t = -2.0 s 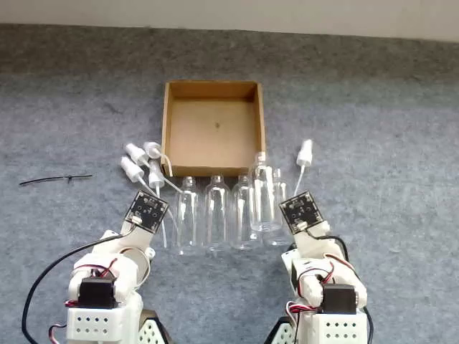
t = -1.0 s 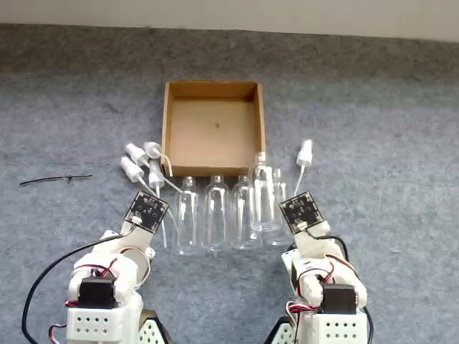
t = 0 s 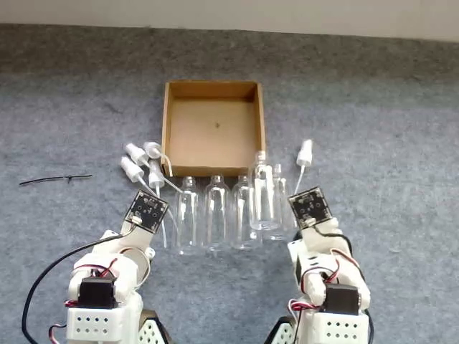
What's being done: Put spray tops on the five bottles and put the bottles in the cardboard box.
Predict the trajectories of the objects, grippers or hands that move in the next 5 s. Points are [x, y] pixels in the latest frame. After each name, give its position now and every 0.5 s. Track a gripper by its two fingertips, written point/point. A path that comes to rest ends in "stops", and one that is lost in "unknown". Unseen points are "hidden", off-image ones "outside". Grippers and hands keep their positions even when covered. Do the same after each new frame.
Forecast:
clear plastic bottle: [264, 192] [264, 192] [264, 192] [263, 193] [269, 193] [280, 192] hidden hidden hidden hidden hidden
clear plastic bottle: [277, 204] [277, 204] [277, 204] [277, 204] [280, 204] [286, 204] stops
left gripper: [141, 234]/[146, 236] [141, 234]/[146, 236] [141, 234]/[146, 236] [141, 234]/[146, 236] [137, 234]/[142, 236] [136, 234]/[141, 236] [136, 234]/[141, 236] [136, 234]/[141, 236] [136, 234]/[141, 236] [136, 234]/[141, 236] [122, 228]/[130, 231]
right gripper: [298, 231]/[307, 229] [326, 217]/[342, 214] [264, 180]/[292, 172] [244, 183]/[275, 173] [252, 190]/[281, 181] [285, 187]/[312, 184] [333, 186]/[360, 188] [353, 195]/[378, 200] [355, 196]/[380, 202] [354, 189]/[380, 195] [348, 183]/[374, 189]

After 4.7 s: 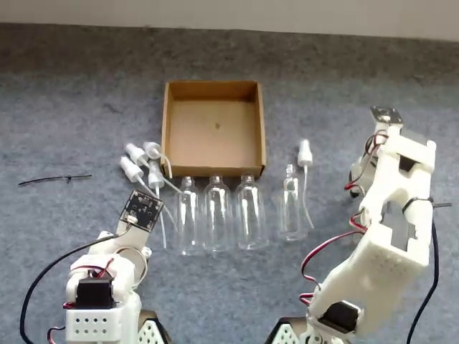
clear plastic bottle: hidden hidden hidden [332, 185] [331, 196] [330, 206] [330, 206] [330, 206] [317, 206] [288, 198] [243, 171]
white spray top: [143, 183] [143, 183] [143, 183] [143, 183] [143, 183] [143, 183] [143, 183] [141, 186] [100, 154] [56, 96] [104, 52]
left gripper: [136, 234]/[141, 236] [112, 225]/[122, 227] [87, 216]/[103, 219] [63, 208]/[83, 211] [75, 181]/[100, 178] [88, 160]/[116, 153] [103, 167]/[131, 156] [116, 172]/[135, 163] [82, 138]/[95, 131] [36, 72]/[51, 67] [73, 7]/[98, 6]
right gripper: [353, 188]/[379, 193] [345, 181]/[372, 185] [337, 173]/[364, 177] [328, 166]/[357, 169] [323, 184]/[353, 184] [318, 198]/[350, 196] [318, 198]/[350, 196] [318, 198]/[350, 196] [301, 193]/[332, 188] [265, 180]/[297, 169] [219, 158]/[253, 139]

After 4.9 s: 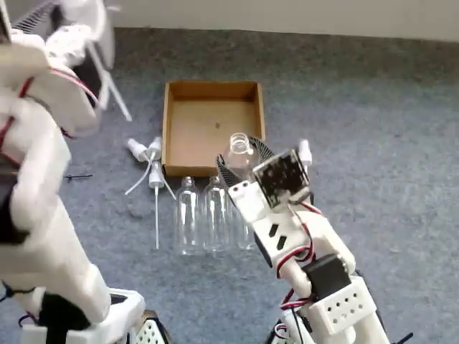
clear plastic bottle: [243, 169] [245, 176] [246, 183] [248, 190] [249, 192] [251, 194] [252, 195] [251, 195] [250, 195] [250, 193] [240, 169]
white spray top: [92, 49] [153, 64] [214, 79] [262, 97] [258, 122] [255, 147] [252, 164] [250, 168] [248, 172] [248, 172] [240, 144]
left gripper: [59, 3]/[83, 1] [130, 23]/[155, 26] [201, 44]/[228, 51] [257, 67]/[284, 77] [253, 101]/[275, 109] [248, 135]/[266, 141] [245, 154]/[260, 158] [244, 150]/[258, 153] [243, 147]/[256, 148] [221, 144]/[237, 142] [131, 141]/[160, 137]
right gripper: [219, 156]/[252, 138] [221, 163]/[254, 145] [222, 170]/[256, 151] [224, 176]/[257, 157] [227, 179]/[259, 160] [229, 183]/[261, 162] [230, 185]/[262, 164] [229, 185]/[261, 164] [228, 186]/[261, 164] [227, 182]/[261, 162] [219, 152]/[253, 138]

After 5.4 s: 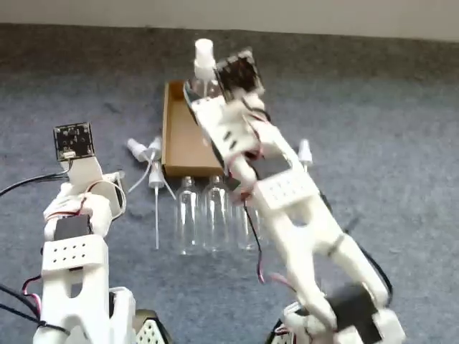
clear plastic bottle: [208, 100] [194, 122] [181, 143] [185, 151] [186, 143] [179, 90] [185, 86] [186, 93] [186, 93] hidden hidden
white spray top: [205, 70] [190, 92] [174, 115] [180, 124] [184, 119] [175, 68] [182, 63] [184, 73] [184, 73] hidden hidden
left gripper: [90, 176]/[122, 174] [123, 171]/[151, 173] [155, 166]/[181, 173] [159, 170]/[182, 176] [147, 168]/[173, 173] [108, 171]/[141, 171] stops
right gripper: [186, 83]/[219, 73] [174, 107]/[206, 96] [161, 132]/[193, 119] [164, 138]/[197, 124] [164, 128]/[197, 114] [155, 75]/[185, 63] [165, 66]/[194, 57] [168, 78]/[196, 70] stops

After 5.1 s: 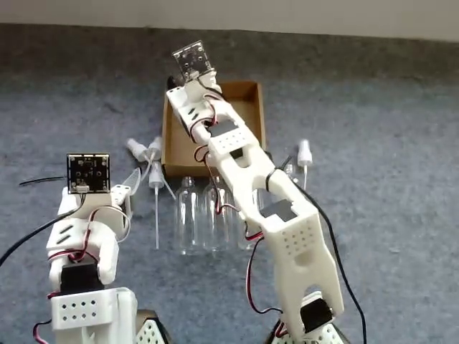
white spray top: [306, 169] [306, 169] [306, 169] [306, 169] [306, 169] hidden [306, 168] [311, 161] [316, 153] [283, 163] [194, 199]
right gripper: [171, 77]/[200, 70] [171, 78]/[215, 71] [165, 64]/[209, 49] [182, 67]/[223, 51] [212, 69]/[252, 56] [283, 81]/[322, 77] [301, 121]/[331, 121] [306, 126]/[329, 126] [311, 131]/[327, 131] [275, 146]/[287, 145] [179, 178]/[189, 172]

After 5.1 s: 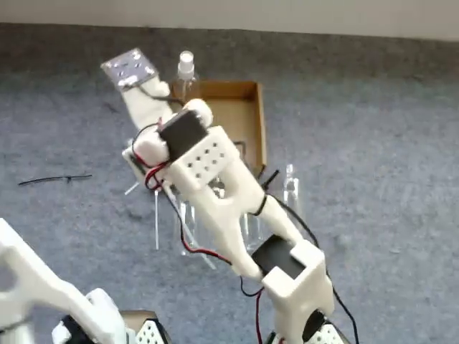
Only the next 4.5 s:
clear plastic bottle: [290, 204] [290, 204] [290, 204] [290, 204] [290, 204] [289, 204] [289, 203] hidden [300, 201] [292, 203]
white spray top: [151, 160] hidden [146, 168] stops
white spray top: [176, 206] [151, 226] [140, 234] stops
left gripper: outside outside outside outside [24, 172]/[56, 163] [51, 173]/[83, 171] [52, 173]/[84, 171] [58, 167]/[89, 165] [83, 158]/[114, 153] [105, 158]/[133, 149]
right gripper: [159, 185]/[169, 178] [138, 203]/[153, 192] [150, 196]/[173, 180] [212, 178]/[238, 167] [275, 183]/[304, 177] [277, 193]/[307, 188] [276, 191]/[303, 187] [290, 175]/[316, 174] [291, 181]/[320, 178] [278, 192]/[308, 187]

